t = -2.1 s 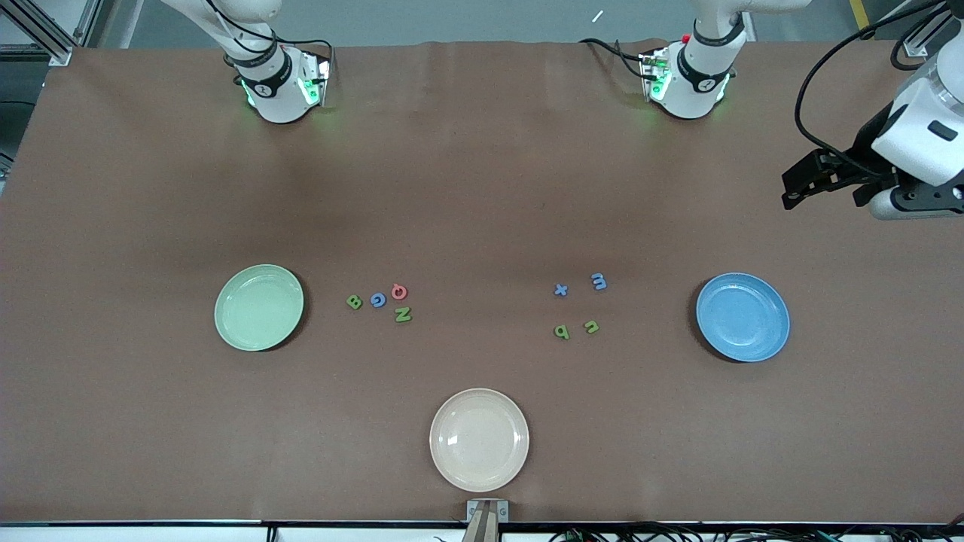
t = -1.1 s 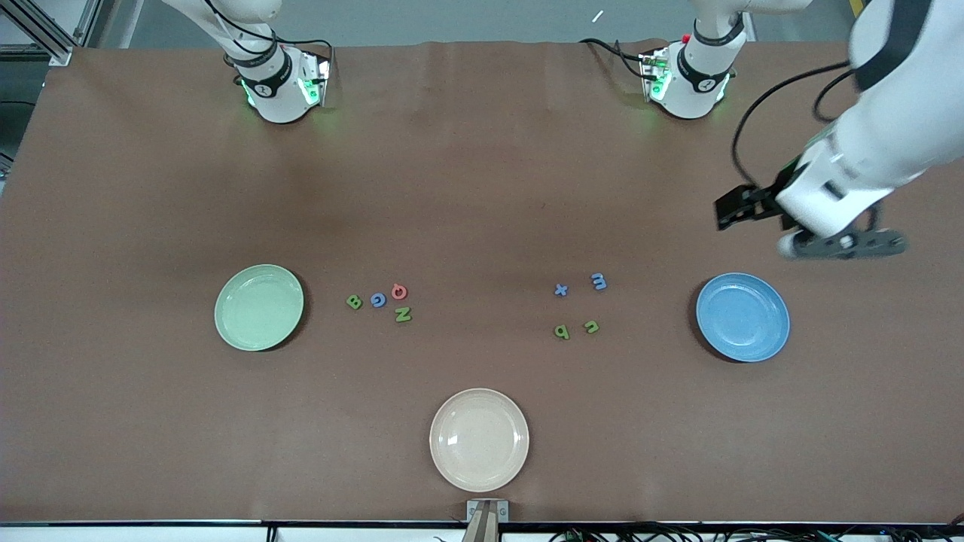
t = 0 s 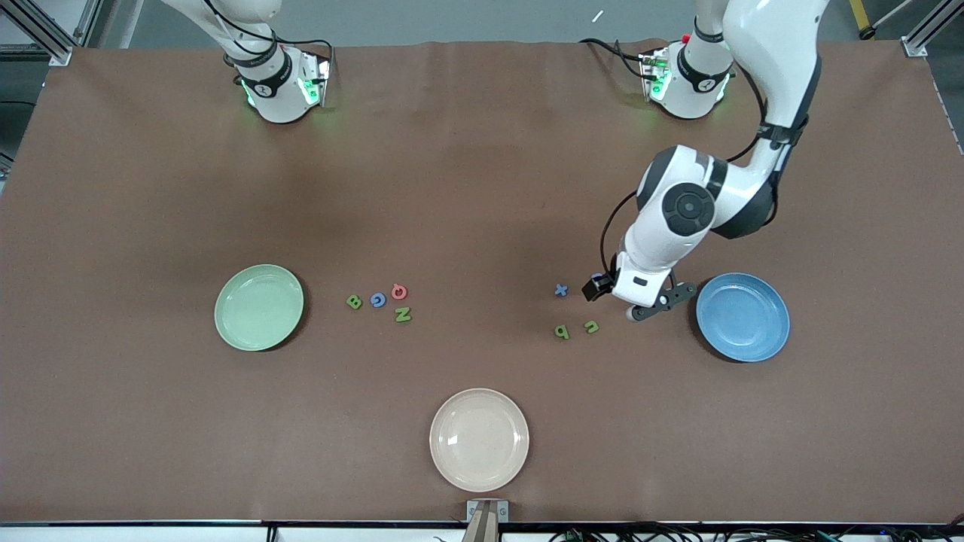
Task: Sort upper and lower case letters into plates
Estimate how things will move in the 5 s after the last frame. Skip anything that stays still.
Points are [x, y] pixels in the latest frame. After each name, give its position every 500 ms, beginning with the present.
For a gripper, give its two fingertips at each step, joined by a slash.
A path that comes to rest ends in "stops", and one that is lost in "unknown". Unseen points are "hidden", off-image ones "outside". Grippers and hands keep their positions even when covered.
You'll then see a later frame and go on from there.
blue letter m: [600, 280] hidden hidden hidden hidden hidden hidden hidden [755, 301] hidden hidden
robot's left gripper: [595, 297]/[631, 279] [584, 299]/[618, 282] [589, 285]/[617, 272] [594, 284]/[609, 277] [595, 283]/[605, 279] [613, 286]/[623, 281] [676, 295]/[688, 291] [736, 297]/[749, 295] [751, 301]/[763, 300] [756, 304]/[768, 303] [748, 308]/[776, 307]
robot's right gripper: outside outside/[4, 237] outside/[27, 239] outside/[30, 240] outside/[35, 241] [33, 257]/[89, 260] [88, 292]/[142, 293] [238, 285]/[283, 300] [303, 284]/[337, 305] [325, 280]/[355, 301] [337, 289]/[365, 308]

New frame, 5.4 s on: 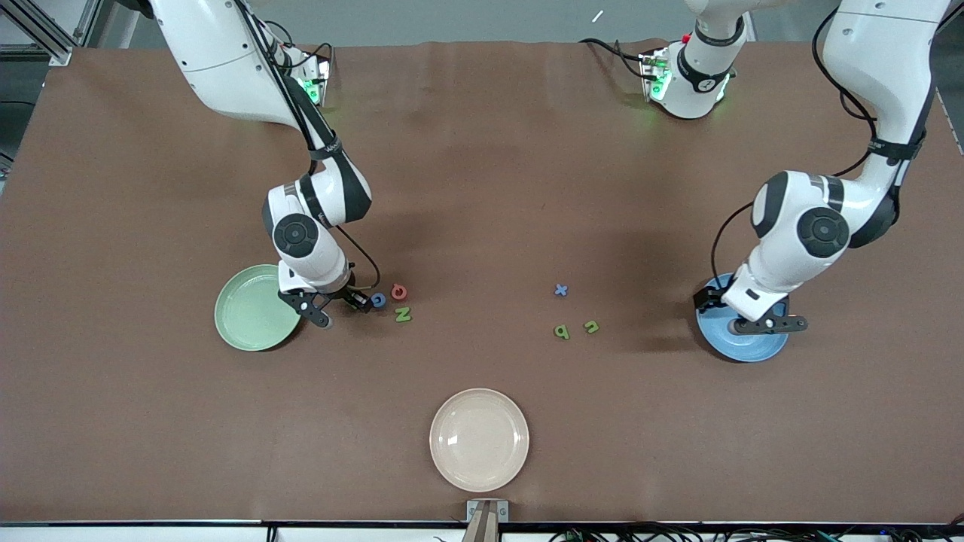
green letter B: [354, 301] [354, 301] [345, 302] [294, 302] [268, 300] [279, 297] stops
robot's left gripper: [703, 309]/[745, 307] [622, 306]/[664, 303] [559, 302]/[598, 297] [543, 298]/[579, 294] [549, 298]/[578, 295] [554, 293]/[574, 290] [559, 291]/[570, 289] [587, 299]/[599, 297] [667, 299]/[679, 297] [717, 299]/[729, 298] [727, 296]/[739, 296]
robot's right gripper: [344, 293]/[368, 309] [351, 298]/[367, 309] [345, 302]/[356, 309] [282, 302]/[296, 308] [269, 297]/[282, 302] [278, 296]/[290, 301] [275, 294]/[295, 302] [245, 279]/[282, 293] [312, 272]/[344, 298] [354, 280]/[380, 305] [362, 292]/[382, 313]

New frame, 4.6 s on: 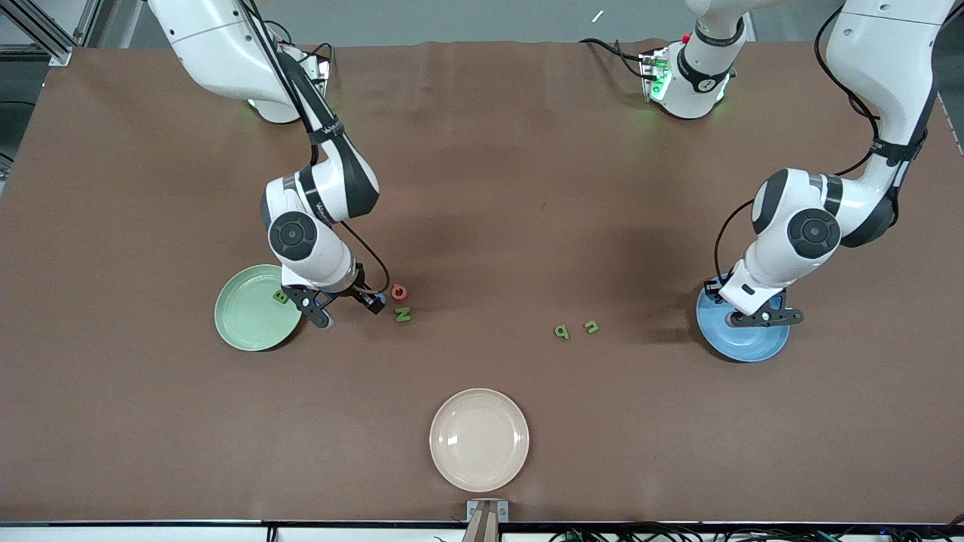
blue letter G: [378, 300] [378, 300] [378, 300] [375, 300] [373, 301] [346, 300] [309, 299] [272, 297] hidden hidden hidden
robot's left gripper: [720, 299]/[732, 298] [727, 296]/[739, 296] [723, 295]/[735, 295] [713, 307]/[753, 308] [662, 316]/[704, 313] [603, 330]/[640, 318] [577, 332]/[611, 316] [577, 329]/[607, 315] [581, 329]/[605, 318] [586, 331]/[602, 324] [591, 332]/[601, 327]
robot's right gripper: [356, 283]/[380, 306] [363, 294]/[383, 314] [372, 294]/[390, 311] [376, 295]/[391, 309] [377, 300]/[386, 308] [320, 299]/[332, 306] [259, 298]/[272, 304] [258, 299]/[270, 303] [260, 298]/[272, 302] [248, 290]/[277, 300] [274, 282]/[310, 298]

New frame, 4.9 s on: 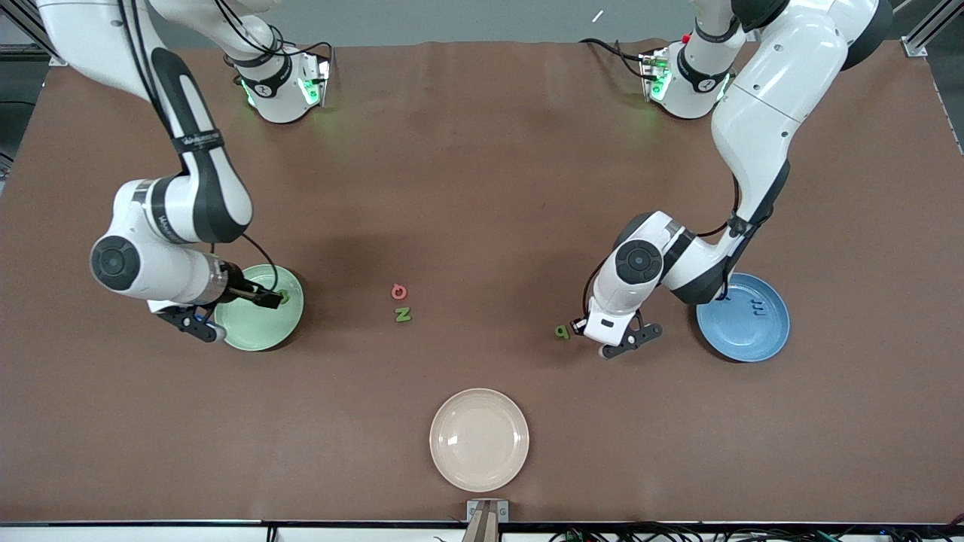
green letter N: [402, 315] [402, 315] [402, 315] [402, 315] [402, 315] [400, 315] [352, 322] [270, 321] stops
robot's left gripper: [590, 331]/[600, 326] [608, 338]/[619, 334] [670, 335]/[682, 332] [711, 316]/[724, 314] [740, 316]/[753, 315] [739, 324]/[751, 324] [748, 329]/[760, 328] [750, 330]/[767, 330] [719, 328]/[763, 327] [640, 328]/[684, 319] [574, 335]/[613, 321]
robot's right gripper: [250, 283]/[286, 300] [333, 287]/[372, 295] [377, 308]/[414, 308] [391, 311]/[422, 311] [394, 313]/[419, 313] [398, 316]/[412, 316] [346, 324]/[361, 323] [267, 320]/[281, 319] [268, 323]/[282, 322] [269, 323]/[283, 322] [236, 310]/[275, 307]

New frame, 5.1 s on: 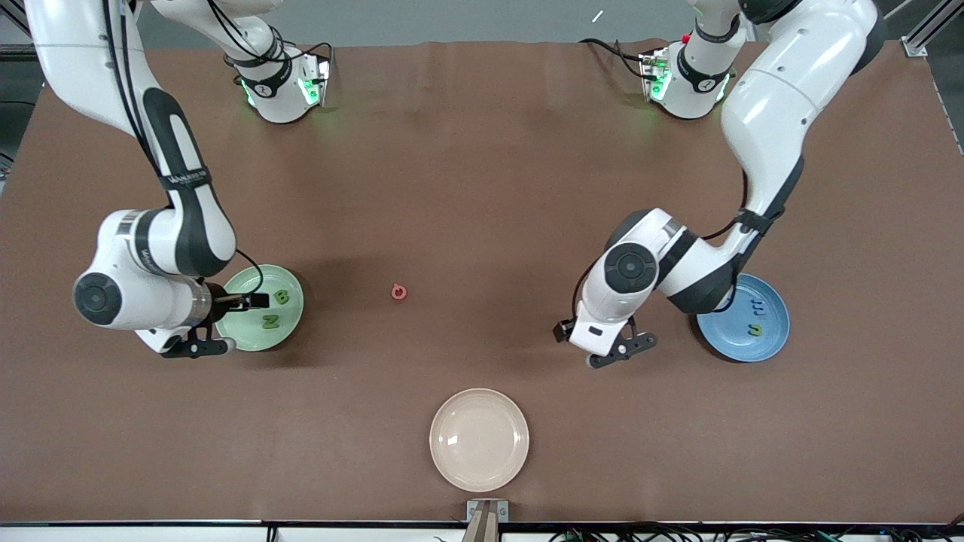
red letter Q: [399, 292] [399, 292] [399, 292] hidden [399, 292] [399, 292] [392, 293] [344, 298] [272, 306] [234, 308] [244, 304]
robot's left gripper: [569, 336]/[607, 321] [549, 344]/[584, 326] [544, 344]/[577, 328] [544, 341]/[569, 328] [549, 340]/[563, 332] [555, 342]/[564, 336] [623, 336]/[634, 331] [705, 321]/[717, 318] [729, 323]/[741, 321] stops
robot's right gripper: [232, 308]/[271, 305] [263, 297]/[303, 301] [343, 288]/[380, 298] [365, 291]/[402, 298] [388, 291]/[419, 296] [393, 293]/[415, 296] [396, 293]/[410, 295] [339, 295]/[354, 296] [254, 312]/[269, 310] [234, 315]/[248, 312] [243, 305]/[257, 303]

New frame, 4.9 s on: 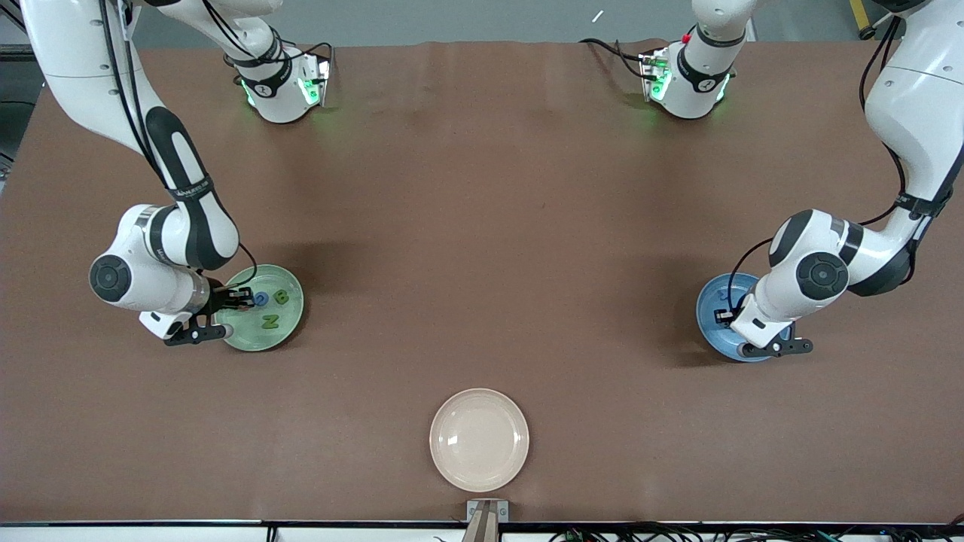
robot's left gripper: [730, 323]/[742, 322] [726, 325]/[749, 323] [739, 334]/[783, 328] [760, 329]/[808, 319] [798, 308]/[850, 297] [800, 299]/[853, 290] [829, 298]/[884, 293] [809, 290]/[866, 285] [835, 283]/[894, 280] [837, 261]/[902, 258] [856, 248]/[921, 243]
robot's right gripper: [242, 307]/[256, 304] [240, 306]/[259, 302] [216, 302]/[254, 296] [223, 303]/[262, 302] [190, 281]/[236, 279] [89, 248]/[145, 248] [66, 251]/[123, 252] [67, 248]/[124, 248] [58, 235]/[117, 235] [41, 211]/[101, 212] [30, 191]/[91, 191]

